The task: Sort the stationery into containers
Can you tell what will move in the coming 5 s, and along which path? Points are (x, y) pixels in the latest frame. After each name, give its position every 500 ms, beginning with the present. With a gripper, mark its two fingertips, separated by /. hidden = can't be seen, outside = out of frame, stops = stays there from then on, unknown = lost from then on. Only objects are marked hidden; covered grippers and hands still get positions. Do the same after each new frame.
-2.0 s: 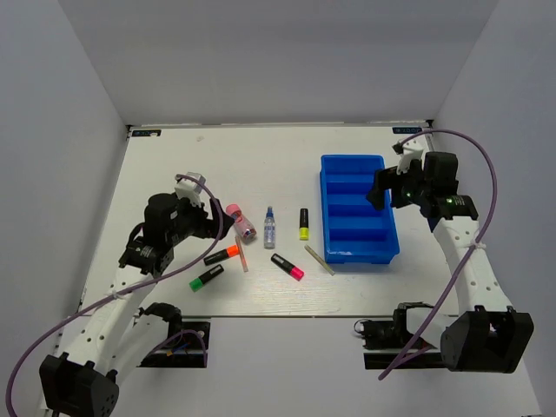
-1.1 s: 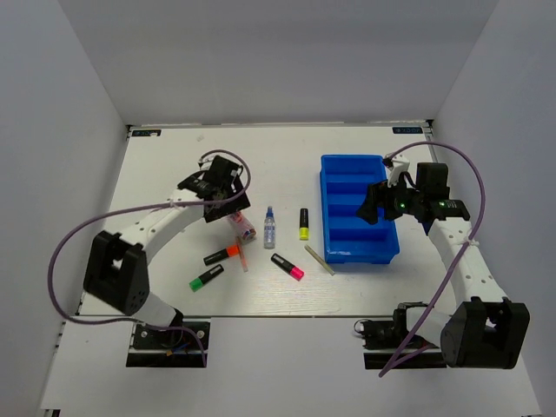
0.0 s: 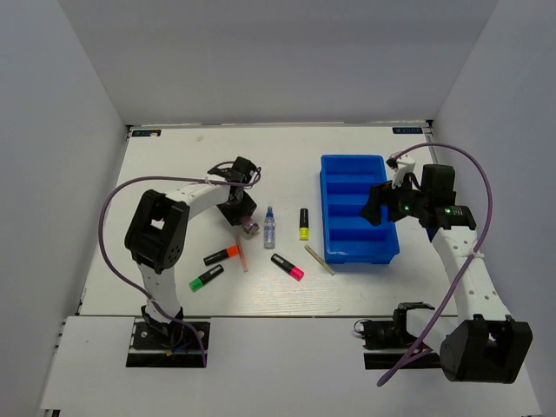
pink-capped clear tube: (244, 220) (299, 169) (330, 156) (342, 156) (347, 150) (346, 152) (345, 154) (345, 163) (356, 177) stops
robot's left gripper: (238, 222)/(249, 214) (293, 157)/(306, 154) (318, 158)/(326, 162) (346, 143)/(354, 152) (347, 145)/(356, 153) (344, 147)/(353, 155) (341, 150)/(351, 158) (339, 149)/(353, 159) (331, 164)/(331, 164) (273, 203)/(282, 204) (258, 230)/(271, 230)
robot's right gripper: (361, 211)/(383, 202) (370, 208)/(370, 208) (372, 208)/(372, 208) (371, 210)/(371, 210) (373, 210)/(373, 210) (375, 209)/(375, 209) (374, 210)/(374, 210) (375, 210)/(375, 210) (368, 215)/(381, 210) (370, 217)/(377, 214) (370, 217)/(377, 214)

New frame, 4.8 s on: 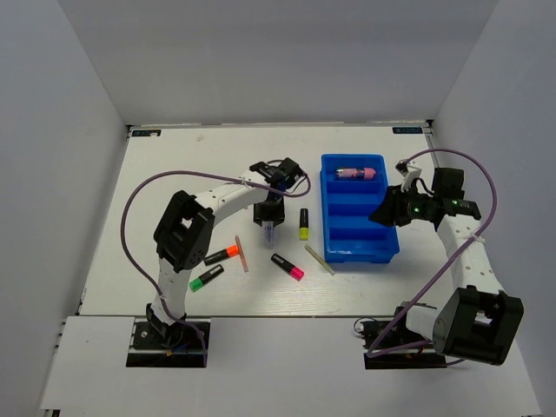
clear spray bottle: (269, 228) (266, 226) hidden hidden (350, 183) (357, 190) (358, 197) hidden hidden hidden hidden
robot's left gripper: (261, 224)/(273, 225) (258, 238)/(268, 238) (270, 232)/(279, 234) (309, 200)/(315, 208) (338, 182)/(341, 191) (341, 177)/(347, 190) (335, 181)/(335, 181) (209, 233)/(238, 232) (177, 264)/(203, 255) (172, 269)/(198, 259) (170, 272)/(196, 262)
robot's right gripper: (370, 217)/(377, 214) (369, 217)/(377, 215) (366, 218)/(379, 214) (366, 219)/(379, 214) (369, 217)/(382, 212) (371, 215)/(383, 211) (372, 218)/(372, 217) (321, 251)/(324, 239) (288, 210)/(301, 202) (299, 222)/(310, 218) (301, 229)/(310, 228)

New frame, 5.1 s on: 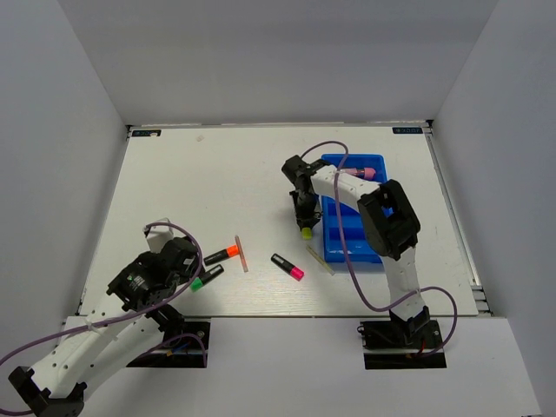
yellow highlighter: (306, 223) (302, 225) (298, 202) (342, 203) hidden hidden hidden (355, 221) stops
robot's left gripper: (170, 273)/(196, 263) (171, 274)/(197, 264) (173, 277)/(199, 267) (173, 278)/(199, 268) (175, 278)/(201, 268) (178, 283)/(203, 273) (202, 277)/(202, 277) (195, 270)/(216, 277) (200, 275)/(209, 281) (199, 273)/(209, 280) (203, 277)/(210, 281)
robot's right gripper: (303, 229)/(309, 228) (302, 230)/(309, 228) (291, 212)/(296, 208) (344, 205)/(348, 199) (363, 219)/(364, 213) (363, 214)/(364, 201) (358, 205)/(358, 204) (334, 226)/(339, 206) (337, 230)/(342, 208) (341, 231)/(345, 208) (346, 232)/(350, 208)

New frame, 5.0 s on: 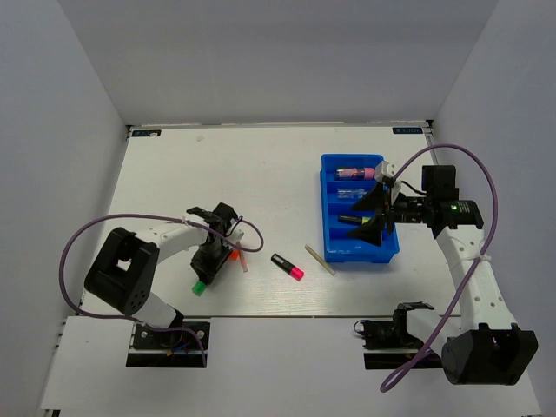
green highlighter: (207, 280) (284, 228) (345, 198) (352, 202) (348, 210) (345, 218) hidden hidden hidden hidden hidden
robot's left gripper: (203, 277)/(210, 281) (283, 224)/(289, 228) (348, 194)/(351, 199) (354, 201)/(358, 206) (348, 199)/(359, 212) (355, 192)/(358, 194) (207, 211)/(232, 209) (127, 268)/(152, 247) (118, 280)/(142, 256) stops
robot's right gripper: (346, 232)/(350, 208) (352, 214)/(352, 214) (358, 214)/(358, 214) (358, 216)/(358, 216) (359, 219)/(363, 214) (354, 235)/(359, 222) (321, 238)/(324, 225) (235, 242)/(240, 224) (220, 257)/(225, 236) (218, 261)/(223, 242) (220, 260)/(221, 255)

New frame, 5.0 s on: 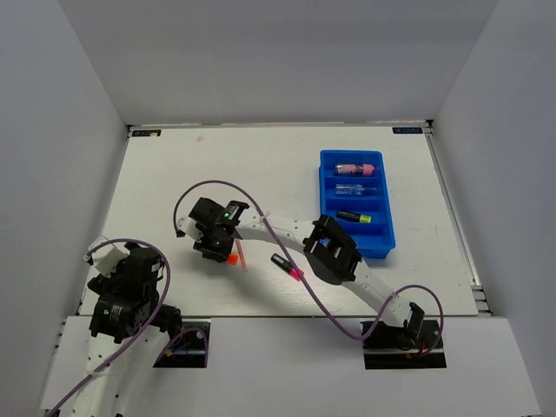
orange highlighter: (221, 256) (242, 257) (275, 223) hidden hidden (353, 218) stops
thin orange pen: (241, 252) (258, 249) (264, 245) (264, 245) (264, 245) (264, 245) (264, 245) hidden hidden (265, 245) (266, 245)
robot's left gripper: (118, 283)/(141, 259) (119, 282)/(142, 259) (132, 273)/(156, 254) (184, 257)/(195, 254) (194, 258)/(208, 256) (210, 258)/(225, 257) (267, 252)/(269, 254) (282, 261)/(283, 283) (288, 257)/(283, 279) (294, 258)/(292, 266) (294, 255)/(294, 263)
robot's right gripper: (220, 260)/(221, 255) (239, 262)/(240, 256) (267, 226)/(269, 219) (350, 195)/(354, 189) (357, 216)/(357, 209) (355, 217)/(355, 207) (359, 195)/(361, 192) (350, 213)/(368, 196) (352, 212)/(368, 196) (357, 210)/(372, 195) (359, 209)/(374, 196)

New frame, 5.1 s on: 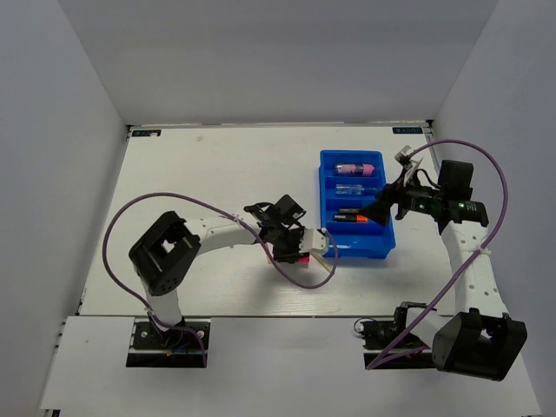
pink highlighter: (292, 257) (319, 217) (343, 205) (350, 201) (345, 210) (342, 213) stops
thin orange pen: (266, 245) (266, 245) (266, 245) (266, 245) (266, 245) (266, 245) (266, 245) (266, 245) (267, 246) (278, 247) (304, 235)
robot's left gripper: (295, 253)/(294, 261) (319, 210)/(319, 220) (345, 201)/(345, 210) (354, 193)/(355, 202) (352, 189)/(356, 208) (294, 176)/(303, 179) (243, 224)/(258, 220) (253, 239)/(267, 234) (261, 239)/(263, 238) (275, 244)/(278, 244) (319, 222)/(320, 224)
robot's right gripper: (360, 209)/(374, 196) (361, 209)/(375, 195) (378, 200)/(378, 200) (383, 199)/(383, 199) (380, 200)/(389, 196) (376, 206)/(376, 206) (371, 208)/(371, 208) (371, 210)/(371, 210) (370, 212)/(370, 212) (366, 214)/(373, 211) (364, 217)/(370, 213)

